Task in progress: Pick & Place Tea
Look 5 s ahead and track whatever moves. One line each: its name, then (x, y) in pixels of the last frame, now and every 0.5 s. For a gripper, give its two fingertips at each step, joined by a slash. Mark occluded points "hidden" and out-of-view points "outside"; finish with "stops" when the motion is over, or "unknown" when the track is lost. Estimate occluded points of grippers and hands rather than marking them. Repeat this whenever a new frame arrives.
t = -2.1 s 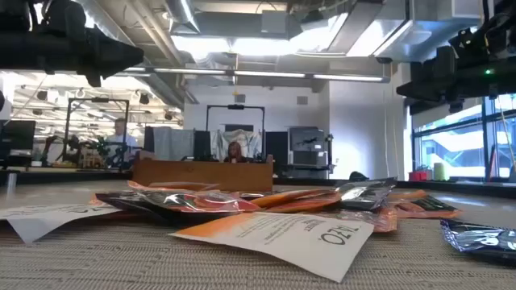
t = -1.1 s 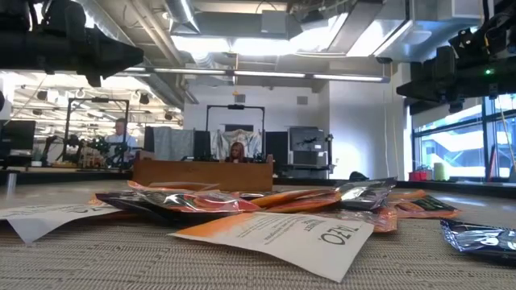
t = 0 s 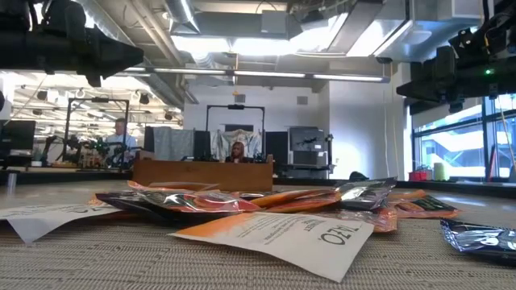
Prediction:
robot's left gripper: (143, 59)/(144, 54) (143, 59)/(144, 54) (143, 59)/(144, 54) (143, 59)/(144, 54) (143, 59)/(144, 54) (143, 60)/(143, 53) (144, 58)/(143, 49) (163, 57)/(160, 46) (236, 37)/(231, 24) (253, 108)/(253, 108) (291, 123)/(291, 123)
robot's right gripper: (396, 91)/(396, 92) (396, 91)/(396, 92) (396, 91)/(396, 92) (396, 91)/(396, 92) (395, 90)/(396, 91) (394, 66)/(394, 74) (394, 64)/(394, 77) (389, 71)/(390, 82) (382, 83)/(383, 93) (381, 79)/(381, 90) (381, 75)/(381, 86)

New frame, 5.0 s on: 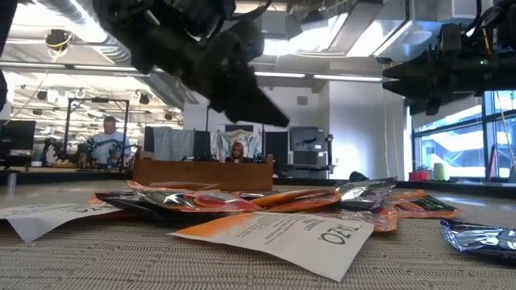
robot's left gripper: (291, 123)/(291, 123) (333, 169)/(333, 169) (322, 184)/(322, 184) (319, 193)/(319, 193) (323, 188)/(324, 188) (322, 206)/(322, 206) stops
robot's right gripper: (381, 75)/(381, 86) (381, 77)/(381, 88) (381, 78)/(381, 89) (381, 78)/(381, 89) (381, 78)/(381, 89) (381, 91)/(382, 103) (380, 106)/(382, 133) (376, 125)/(384, 156) (364, 147)/(378, 177) (358, 170)/(374, 200) (359, 177)/(367, 192)

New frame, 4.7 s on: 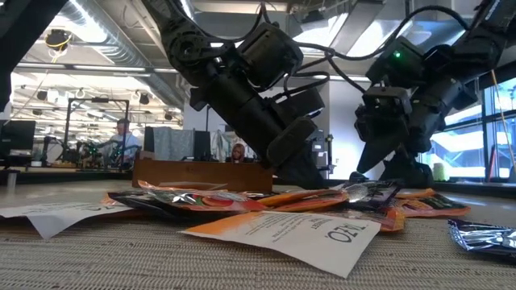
white and orange Tazo tea packet: (355, 188) (355, 186) (356, 185) (356, 184) (350, 169) (327, 127) (285, 82) (258, 126) (253, 136) stops
robot's left gripper: (321, 208)/(321, 208) (321, 208)/(321, 208) (321, 208)/(321, 208) (323, 206)/(323, 206) (320, 179)/(320, 180) (287, 88)/(287, 87) (233, 19)/(233, 18) (226, 16)/(226, 15) stops
robot's right gripper: (358, 174)/(371, 198) (360, 178)/(366, 190) (360, 179)/(364, 188) (360, 183)/(361, 185) (359, 176)/(359, 176) (337, 114)/(337, 114) (287, 69)/(287, 69) (263, 121)/(263, 121) (258, 124)/(258, 124) stops

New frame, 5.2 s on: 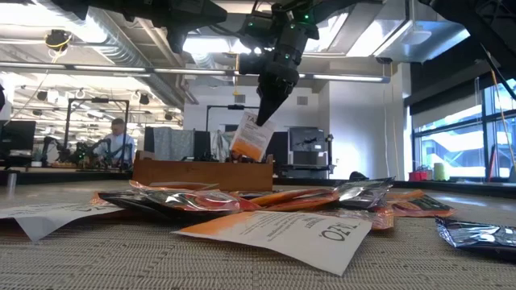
white and orange Tazo tea packet: (252, 138) (252, 138) (253, 141) (252, 150) (248, 165) stops
robot's left gripper: (226, 16)/(226, 15) (226, 16)/(226, 15) (226, 16)/(226, 15) (226, 16)/(226, 16) (226, 16)/(226, 16) (226, 25)/(226, 24) (249, 73)/(248, 72) (244, 145)/(244, 145) (227, 185)/(227, 185) (224, 198)/(224, 199) (224, 199)/(224, 199)
robot's right gripper: (258, 125)/(258, 125) (257, 125)/(257, 125) (258, 132)/(258, 132) (262, 136)/(261, 136) (271, 114)/(270, 116) (311, 96)/(309, 100) (322, 121)/(323, 126) (305, 110)/(306, 117) (287, 145)/(290, 157) (271, 166)/(283, 187) (273, 168)/(285, 189)

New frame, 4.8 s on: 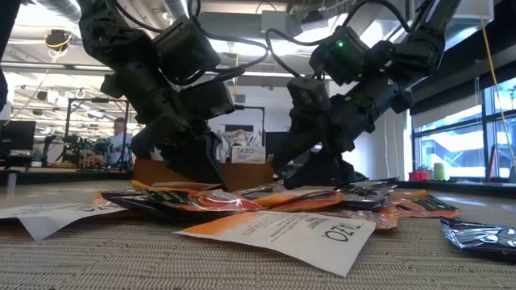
black and green foil tea packet: (260, 193) (260, 193) (260, 192) (257, 192) (249, 137) (240, 83) (231, 80) (221, 112) (216, 134) (219, 142) (221, 147)
robot's left gripper: (224, 199)/(224, 199) (224, 199)/(224, 199) (224, 200)/(224, 200) (224, 200)/(224, 200) (223, 142)/(222, 142) (192, 41)/(192, 40) (154, 2)/(153, 1) (155, 8)/(154, 7) (158, 12)/(158, 11) stops
robot's right gripper: (271, 167)/(284, 188) (273, 169)/(284, 188) (263, 178)/(274, 194) (270, 187)/(272, 191) (265, 151)/(265, 151) (255, 86)/(256, 86) (244, 69)/(244, 69) (226, 112)/(226, 112) (229, 133)/(229, 133) (231, 142)/(231, 141) (231, 142)/(231, 142)

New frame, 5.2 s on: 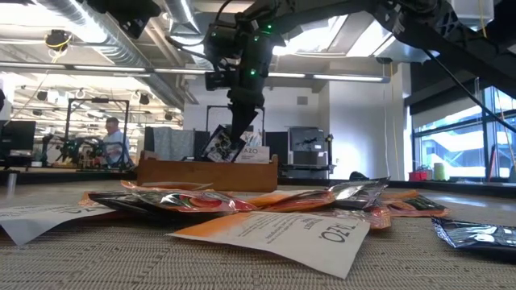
black and green foil tea packet: (222, 147) (210, 166) (210, 166) (210, 166) (210, 166) (210, 166) (210, 166) (211, 165) (214, 164) stops
robot's right gripper: (233, 142)/(233, 142) (236, 140)/(236, 138) (221, 132)/(220, 131) (210, 125)/(209, 125) (213, 143)/(212, 142) (214, 150)/(213, 149) (215, 150)/(213, 149) (217, 157)/(215, 156) (218, 158)/(218, 158) stops

